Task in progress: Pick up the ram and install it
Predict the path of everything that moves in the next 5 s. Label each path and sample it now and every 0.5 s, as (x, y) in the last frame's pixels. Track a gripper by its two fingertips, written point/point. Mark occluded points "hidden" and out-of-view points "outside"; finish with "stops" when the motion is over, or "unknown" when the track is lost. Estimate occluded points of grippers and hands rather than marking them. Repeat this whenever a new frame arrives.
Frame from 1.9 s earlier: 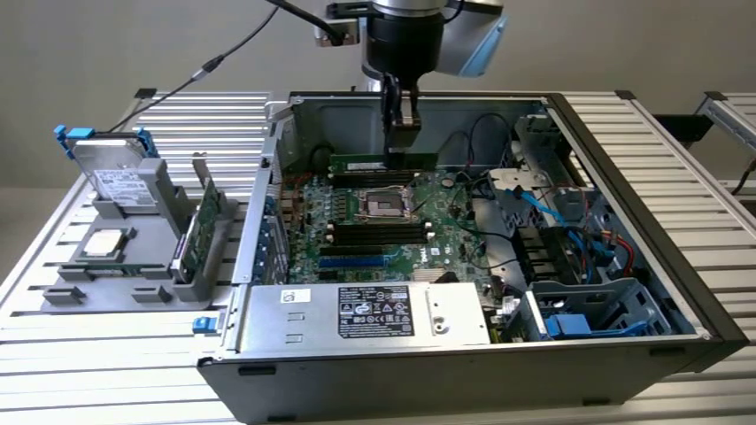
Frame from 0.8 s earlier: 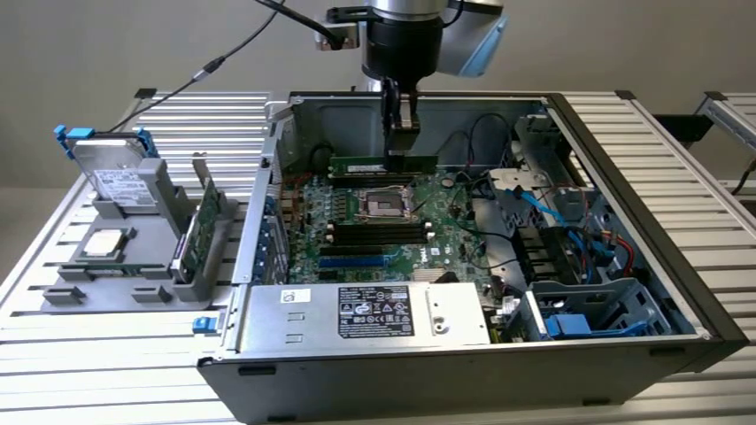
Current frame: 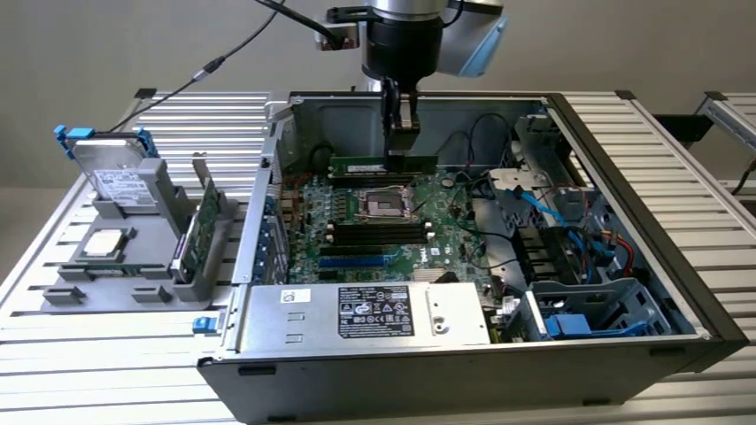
green RAM stick: (384, 165) (384, 170) (383, 175) (383, 180) (382, 184) (382, 189) (381, 194) (380, 199) (379, 204) (378, 209) (379, 213)
gripper: (392, 164)/(392, 165) (392, 167)/(392, 168) (391, 172)/(391, 174) (390, 178)/(391, 179) (390, 183)/(390, 184) (389, 188)/(390, 189) (389, 193)/(389, 194) (388, 197)/(388, 199) (387, 202)/(387, 204) (385, 207)/(385, 209) (386, 211)/(386, 213)

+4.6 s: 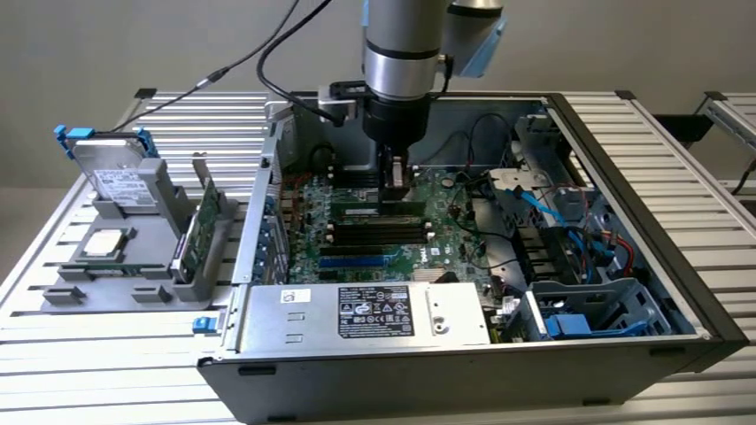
green RAM stick: (378, 210) (379, 214) (380, 217) (380, 221) stops
gripper: (385, 208)/(385, 209) (387, 212)/(387, 214) (387, 215)/(388, 217) (388, 219)/(388, 221) stops

